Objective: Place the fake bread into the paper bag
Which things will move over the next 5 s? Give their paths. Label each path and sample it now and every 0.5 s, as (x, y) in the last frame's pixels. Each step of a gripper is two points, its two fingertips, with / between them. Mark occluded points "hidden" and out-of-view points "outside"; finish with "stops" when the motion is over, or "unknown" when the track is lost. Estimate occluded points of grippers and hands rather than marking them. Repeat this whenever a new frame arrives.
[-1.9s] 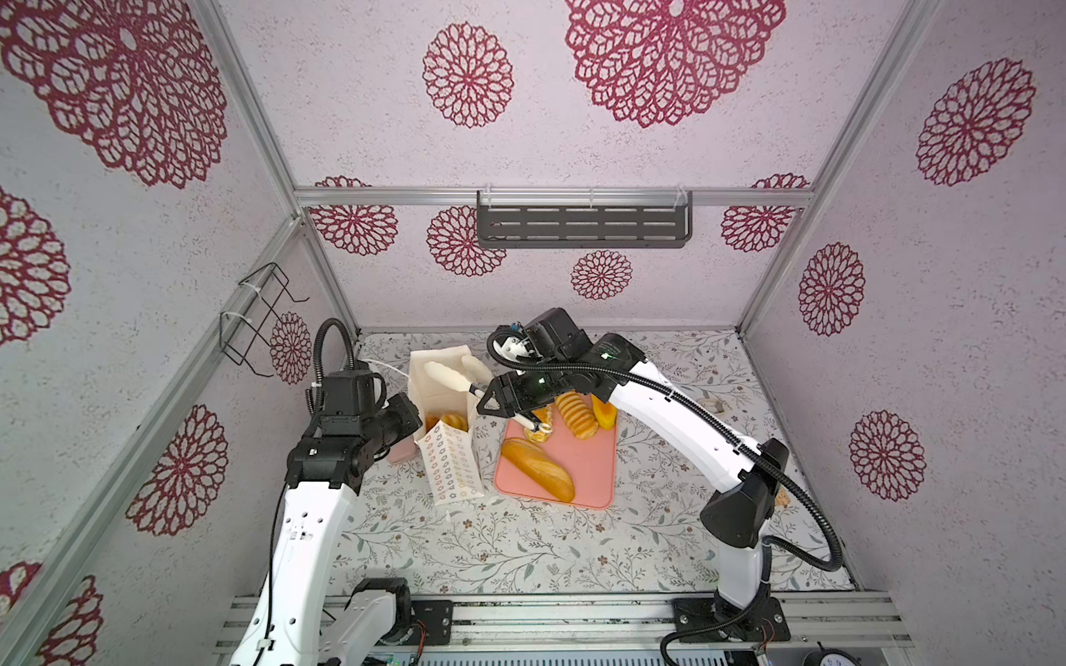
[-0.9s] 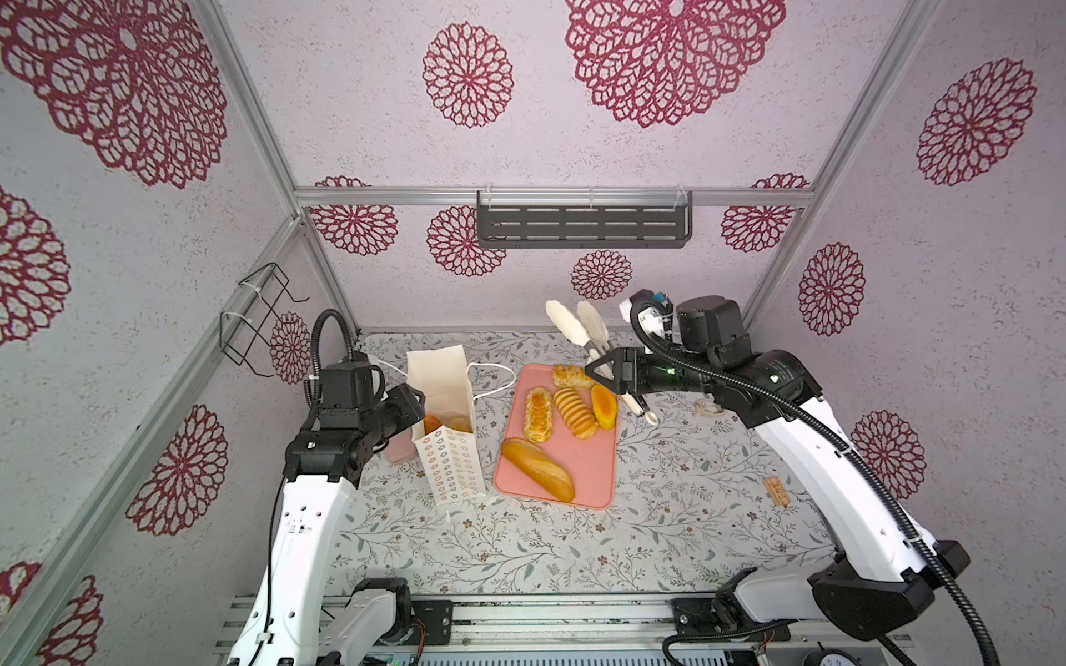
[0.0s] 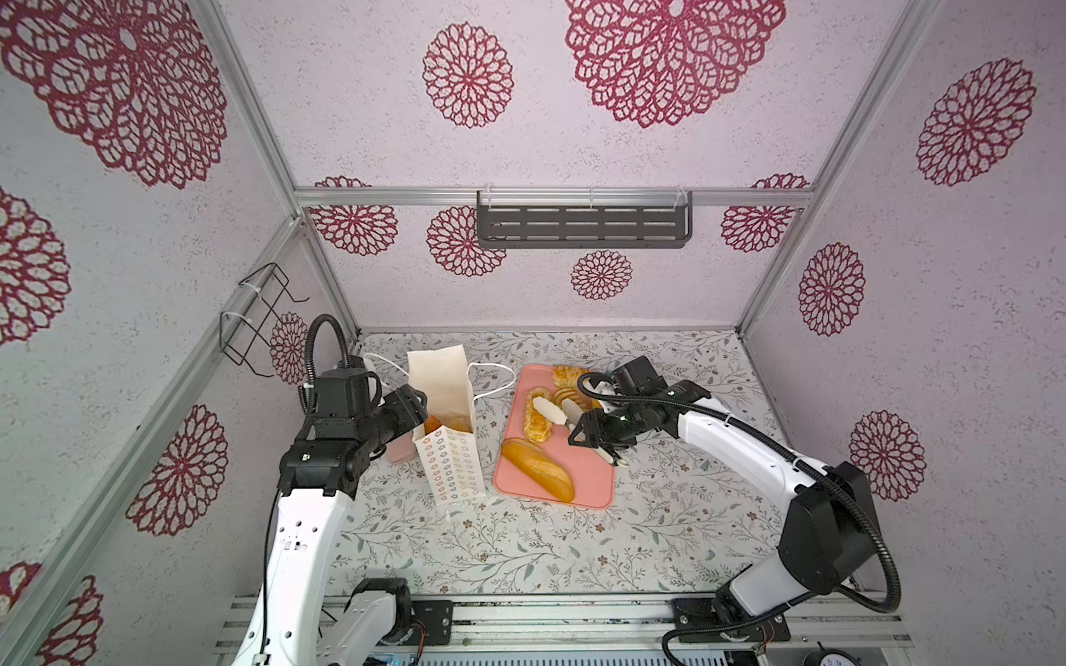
white-tipped tongs: (575, 426) (573, 430) (570, 429) (567, 427) (565, 426) (565, 427) (565, 426) (572, 393) (536, 367) (510, 385) (495, 403)
golden braided pastry: (538, 415) (538, 415) (538, 415) (538, 415) (538, 414) (536, 414) (535, 411) (543, 363) (489, 314) (459, 335) (447, 377)
robot's right gripper: (570, 441)/(588, 443) (566, 448)/(583, 450) (563, 449)/(582, 450) (561, 449)/(581, 451) (556, 445)/(575, 446) (554, 444)/(572, 446) (559, 443)/(571, 444) (569, 411)/(581, 412) (535, 370)/(547, 366) (493, 414)/(506, 408) (490, 422)/(505, 415)

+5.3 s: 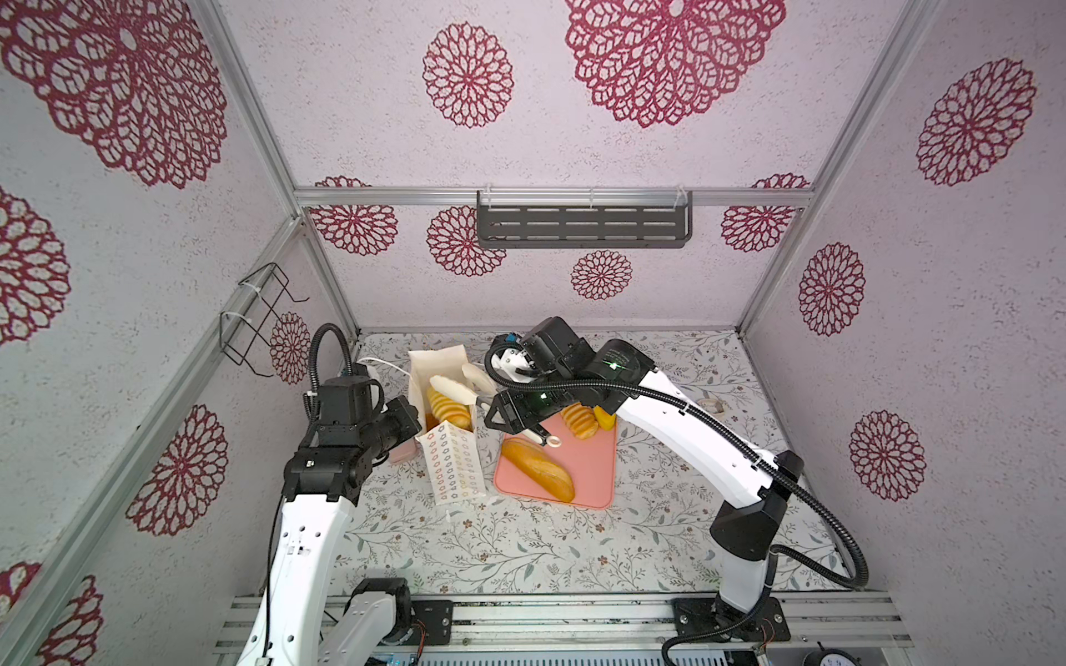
white-tipped tongs: (490, 406) (503, 391) (606, 393) (598, 462) (593, 485) (587, 488) (582, 489) (583, 488) (589, 473) (604, 457) (600, 403)
golden braided pastry: (446, 405) (465, 415) stops
long baguette: (538, 470) (538, 470) (538, 470) (538, 470) (538, 470) (538, 470) (538, 470) (539, 470) (544, 455) (558, 423) (550, 345)
robot's right gripper: (486, 424)/(505, 415) (496, 408)/(514, 400) (593, 407)/(612, 403) (596, 488)/(614, 482) (591, 506)/(612, 493) (587, 514)/(611, 497) (580, 514)/(605, 496) (581, 507)/(600, 493) (588, 495)/(602, 486) (601, 469)/(614, 464) (592, 413)/(605, 409)

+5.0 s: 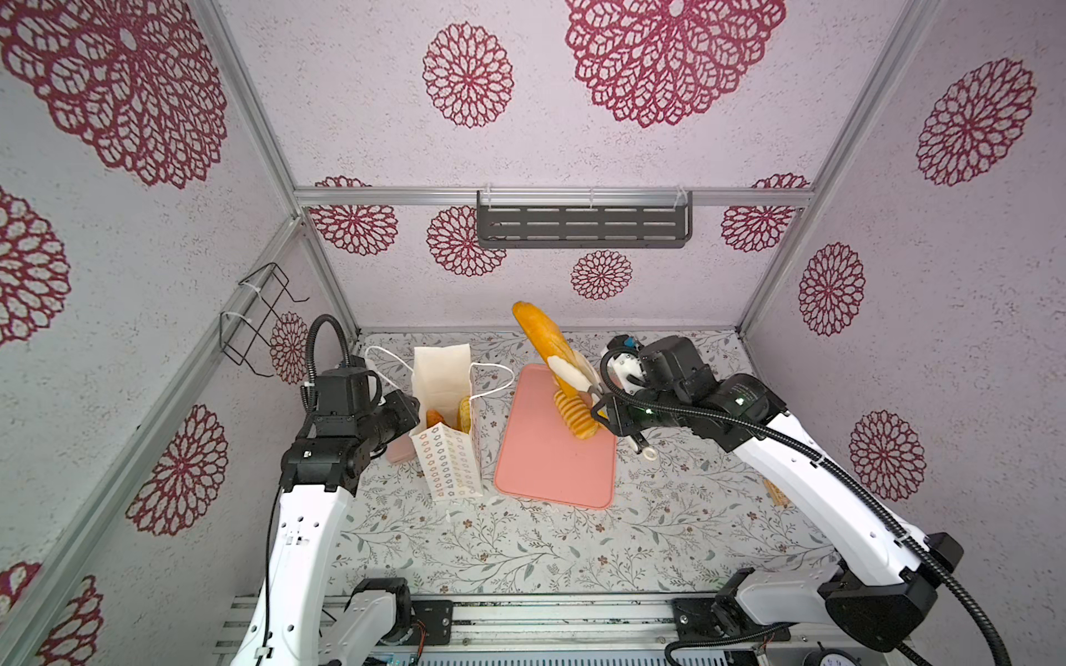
white-tipped tongs: (600, 403) (539, 390) (488, 386) (485, 402) (495, 416) (496, 420) (496, 416) (561, 371) (626, 396) (606, 410) (593, 412)
long baguette: (550, 345) (483, 330) (431, 323) (428, 346) (440, 363) (445, 376) (455, 405) stops
robot's left gripper: (407, 408)/(417, 401) (408, 411)/(417, 406) (410, 413)/(415, 409) (411, 412)/(414, 410) (411, 411)/(413, 410) (411, 411)/(413, 410) (410, 411)/(412, 410) (404, 414)/(418, 405) (400, 410)/(421, 396) (392, 415)/(425, 395) (386, 419)/(421, 399)
robot's right gripper: (593, 413)/(605, 409) (524, 391)/(534, 386) (480, 396)/(490, 393) (476, 411)/(487, 408) (488, 429)/(500, 426) (487, 433)/(505, 428) (487, 431)/(505, 425) (549, 385)/(568, 381) (616, 407)/(635, 406) (600, 426)/(620, 423) (589, 428)/(612, 423)

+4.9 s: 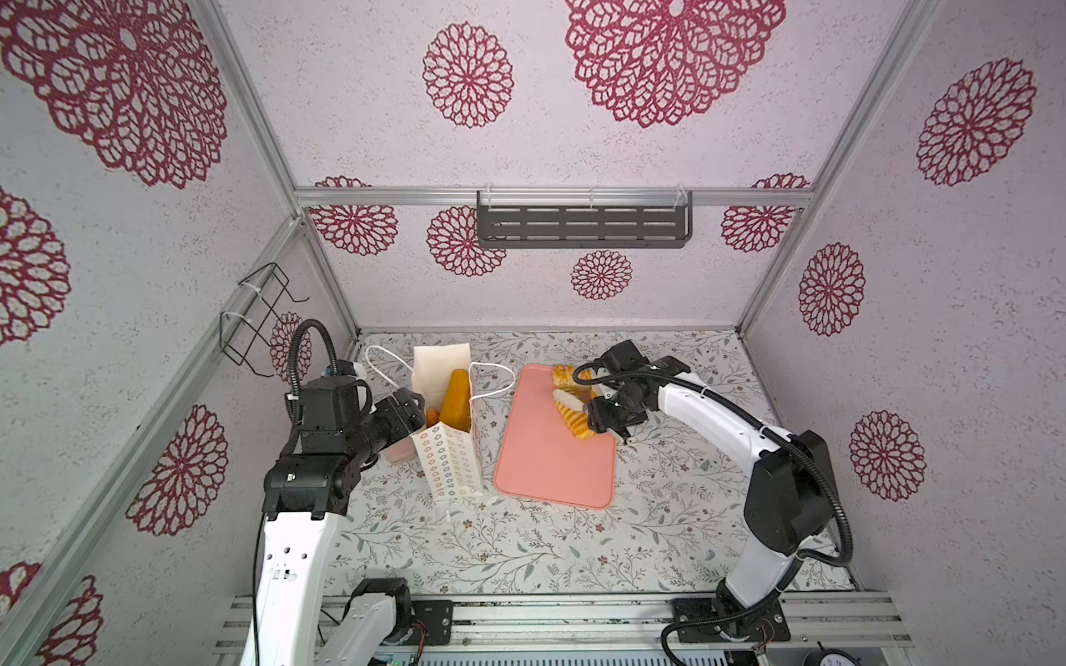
white-tipped tongs: (595, 411) (589, 415) (585, 417) (583, 418) (585, 416) (590, 398) (563, 360) (501, 380) (477, 395) (475, 401) (482, 393)
ridged striped bread: (575, 413) (573, 413) (573, 413) (573, 413) (568, 413) (568, 385) (531, 325) (461, 350) (437, 367) (439, 386) (447, 404)
robot's right gripper: (590, 426)/(613, 421) (586, 433)/(610, 427) (583, 437)/(607, 430) (581, 437)/(604, 430) (584, 435)/(598, 430) (588, 411)/(602, 407) (556, 369)/(570, 365) (489, 390)/(502, 384) (470, 409)/(483, 402) stops

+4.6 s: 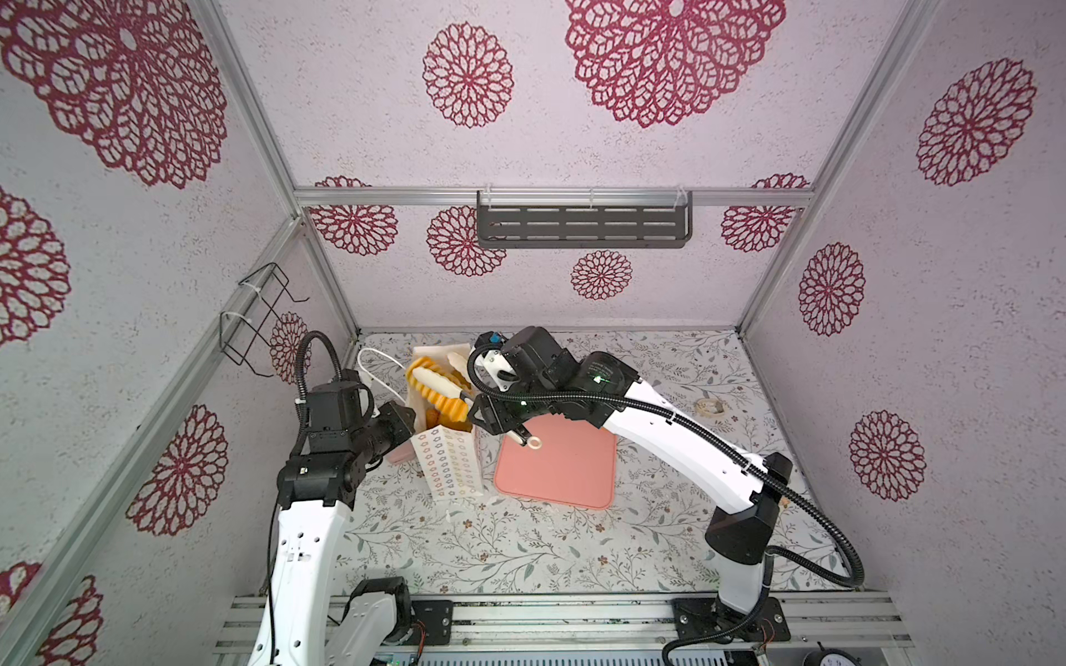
white-tipped tongs: (475, 401) (484, 392) (571, 359) (630, 400) (619, 410) (615, 410) (613, 411) (611, 413) (616, 413) (605, 390) (560, 367)
ridged striped bread: (440, 390) (449, 408) stops
oval yellow bun: hidden hidden (603, 406) (603, 406) (603, 406) (603, 406) (603, 406) (603, 406) (601, 405) (582, 368) (525, 335)
robot's right gripper: (469, 418)/(489, 408) (472, 412)/(492, 401) (571, 365)/(592, 360) (624, 417)/(644, 417) (615, 429)/(639, 427) (612, 426)/(636, 424) (611, 429)/(633, 428) (610, 433)/(631, 431) (613, 430)/(628, 429) (618, 406)/(632, 406) (548, 379)/(560, 376)

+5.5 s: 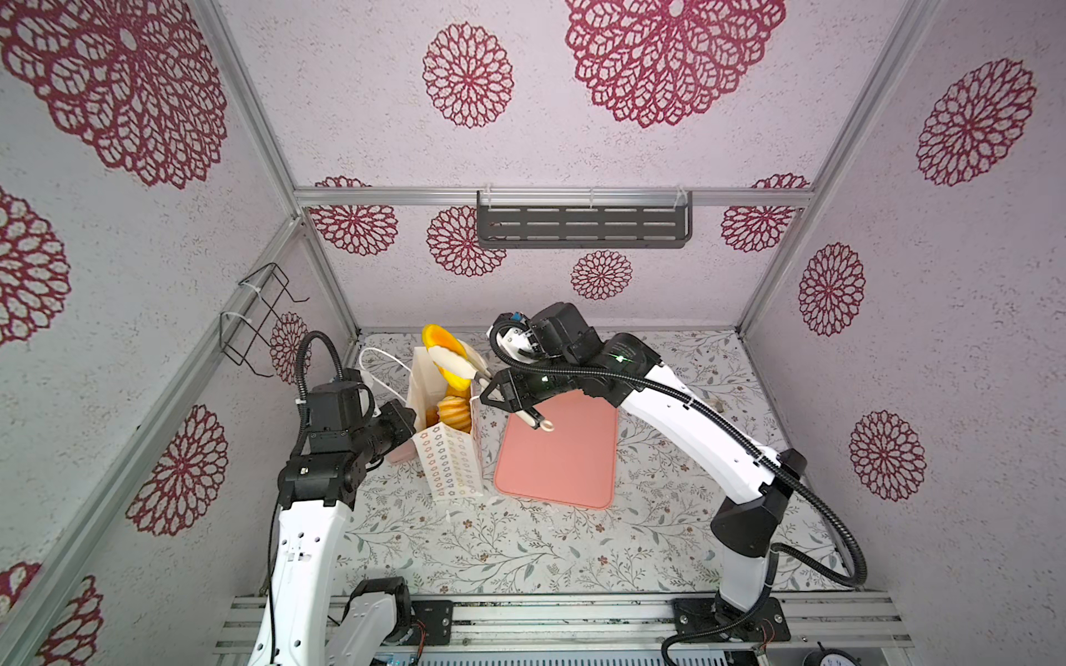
white-tipped tongs: (488, 383) (485, 391) (493, 383) (603, 355) (610, 390) (608, 383) (598, 388) (583, 403) stops
oval yellow bun: (446, 358) (446, 398) (430, 400) (429, 401) (420, 410) hidden hidden hidden hidden hidden hidden
robot's left gripper: (411, 415)/(414, 412) (411, 415)/(414, 412) (411, 414)/(414, 412) (410, 409)/(411, 408) (393, 418)/(412, 406) stops
robot's right gripper: (483, 398)/(496, 393) (479, 409)/(498, 402) (486, 400)/(506, 393) (600, 368)/(621, 370) (599, 406)/(618, 410) (597, 399)/(616, 404) (585, 402)/(603, 407) (560, 428)/(579, 429) (581, 429)/(604, 427) (571, 418)/(594, 414) (574, 416)/(591, 413)

